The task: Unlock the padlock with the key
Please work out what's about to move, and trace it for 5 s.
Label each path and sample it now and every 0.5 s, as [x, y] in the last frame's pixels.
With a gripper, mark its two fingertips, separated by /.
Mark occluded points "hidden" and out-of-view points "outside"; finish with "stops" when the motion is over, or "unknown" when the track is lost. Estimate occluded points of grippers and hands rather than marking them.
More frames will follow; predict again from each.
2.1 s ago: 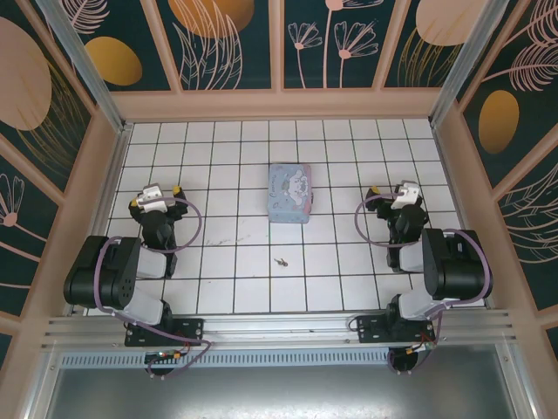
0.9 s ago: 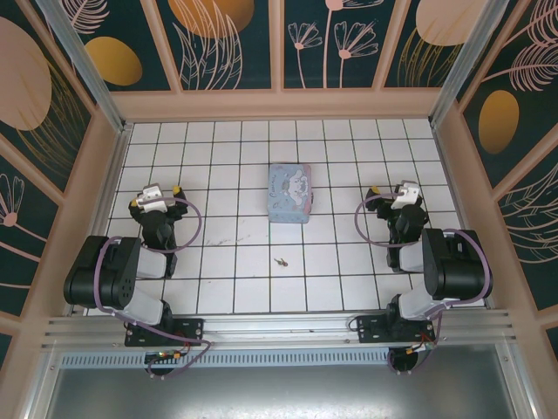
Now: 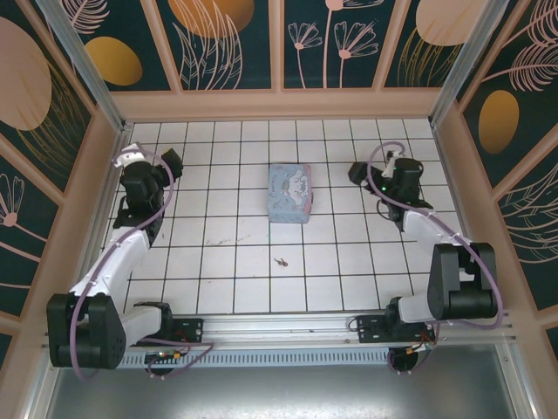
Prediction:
blue cartoon tin box: [289, 193] [289, 193] [270, 190] [268, 189] [268, 190] [268, 193] [276, 196] [282, 197] stops
small blue padlock: [312, 198] hidden [282, 207] [283, 206] [282, 207] [276, 213] [280, 218] [285, 220] hidden [285, 220] [285, 220]
robot's left gripper: [138, 168]/[167, 153] [184, 160]/[210, 147] [190, 166]/[215, 153] [199, 186]/[221, 171] [226, 202]/[247, 189] [233, 193]/[254, 180] [246, 190]/[268, 179] [248, 186]/[271, 176] [234, 186]/[259, 176] [223, 213]/[247, 201] [222, 216]/[244, 203]
robot's right gripper: [354, 167]/[377, 178] [308, 200]/[330, 211] [268, 196]/[289, 202] [292, 142]/[312, 152] [280, 160]/[297, 169] [279, 177]/[295, 185] [290, 188]/[305, 197] [301, 178]/[322, 191] [298, 204]/[318, 209] [283, 250]/[297, 249] [272, 253]/[281, 251]

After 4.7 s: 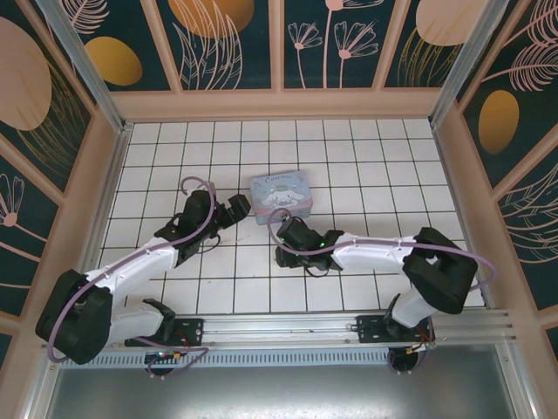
robot's left gripper: [222, 215]/[245, 202] [222, 216]/[244, 203] [222, 216]/[244, 203] [221, 216]/[244, 203] [222, 216]/[244, 204] [222, 216]/[244, 204] [222, 217]/[245, 204] [223, 219]/[246, 206] [239, 211]/[256, 195] [256, 192]/[256, 169] [261, 181]/[253, 158]
robot's right gripper: [282, 255]/[294, 253] [274, 253]/[281, 251] [271, 256]/[277, 254] [272, 263]/[281, 259] [271, 263]/[280, 259] [274, 261]/[279, 259] [276, 257]/[276, 257] [282, 245]/[282, 245] [284, 213]/[284, 213] [274, 169]/[274, 169] [269, 164]/[269, 164]

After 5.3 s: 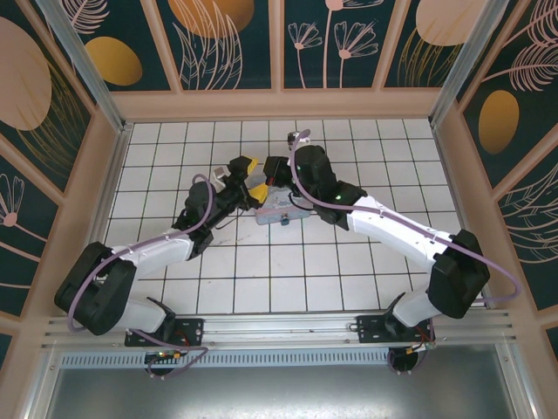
small metal keys on ring: [263, 175] [260, 177] [260, 178] [262, 178] [264, 179] [265, 179] [264, 179] [264, 179] [265, 178] [270, 175] [278, 175]
robot's left gripper: [266, 183]/[257, 161] [268, 179]/[258, 158] [267, 178]/[258, 159] [265, 178]/[258, 162] [264, 177]/[258, 165] [262, 175]/[259, 168] [261, 174]/[259, 170] [261, 173]/[260, 171] [260, 175]/[260, 174] [267, 165]/[267, 165] [276, 167]/[276, 167]
robot's right gripper: [267, 161]/[267, 161] [263, 161]/[263, 162] [264, 164]/[264, 164] [267, 168]/[267, 168] [269, 168]/[269, 168] [271, 167]/[271, 167] [271, 168]/[271, 168] [271, 168]/[271, 168] [270, 167]/[272, 167] [309, 181]/[321, 185] [298, 186]/[305, 187]

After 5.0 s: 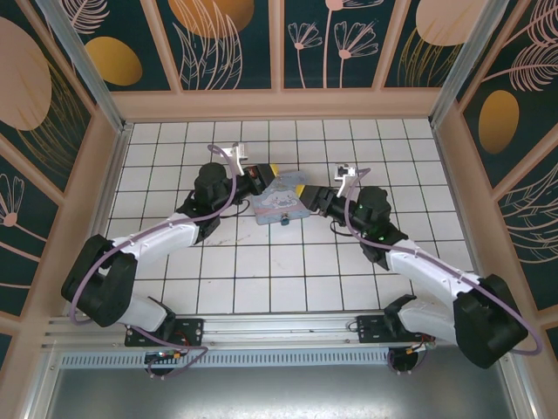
small metal keys on ring: [278, 175] [278, 176] [277, 176] [277, 176] [276, 178] [277, 185] [278, 191] [278, 195] [276, 195] [273, 195] [272, 192]
robot's left gripper: [276, 167]/[276, 167] [275, 168]/[275, 168] [274, 166]/[274, 166] [274, 167]/[274, 167] [274, 167]/[274, 167] [273, 167]/[273, 167] [265, 177]/[274, 167] [268, 190]/[276, 175] [268, 196]/[274, 183] [272, 189]/[272, 188] [272, 187]/[272, 187]
robot's right gripper: [298, 187]/[305, 187] [296, 178]/[300, 178] [291, 177]/[293, 178] [281, 176]/[283, 177] [278, 176]/[280, 177] [277, 177]/[277, 177] [280, 182]/[280, 182] [279, 195]/[279, 195] [274, 193]/[274, 193] [271, 196]/[271, 196] [270, 196]/[292, 188]

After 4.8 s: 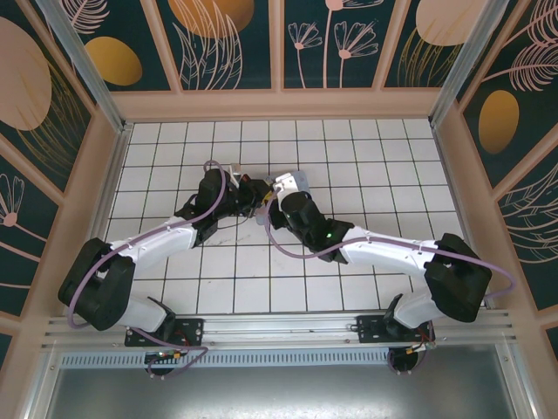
small metal keys on ring: [272, 195] [271, 189] [269, 184] [268, 179] [266, 174] [265, 171] stops
robot's left gripper: [272, 188]/[272, 188] [272, 184]/[272, 184] [267, 171]/[267, 171] [265, 170]/[265, 170] [264, 166]/[264, 166] [260, 158]/[260, 158] [261, 158]/[261, 158] [262, 159]/[262, 159] [261, 159]/[262, 159] [261, 160]/[262, 160] [261, 167]/[266, 161]
robot's right gripper: [269, 198]/[275, 195] [288, 179]/[319, 175] [296, 178]/[315, 187] [283, 180]/[292, 187] [280, 180]/[285, 186] [278, 173]/[276, 186] [269, 172]/[266, 186] [269, 166]/[265, 177] [267, 167]/[265, 172] stops

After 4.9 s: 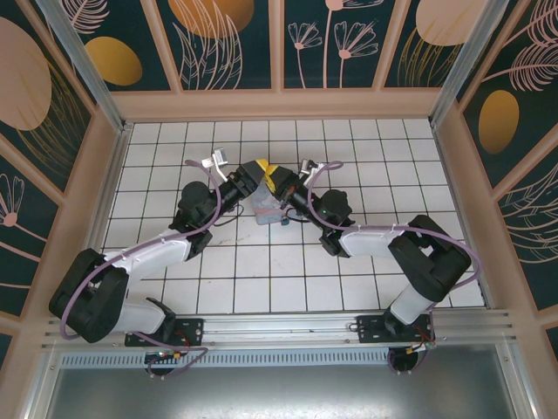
small metal keys on ring: [266, 168] [262, 171] [258, 174] [255, 175] [255, 180] stops
robot's left gripper: [261, 166]/[266, 162] [258, 175]/[260, 163] [258, 186]/[256, 170] [258, 184]/[254, 169] [253, 183]/[250, 173] [252, 181]/[250, 174] stops

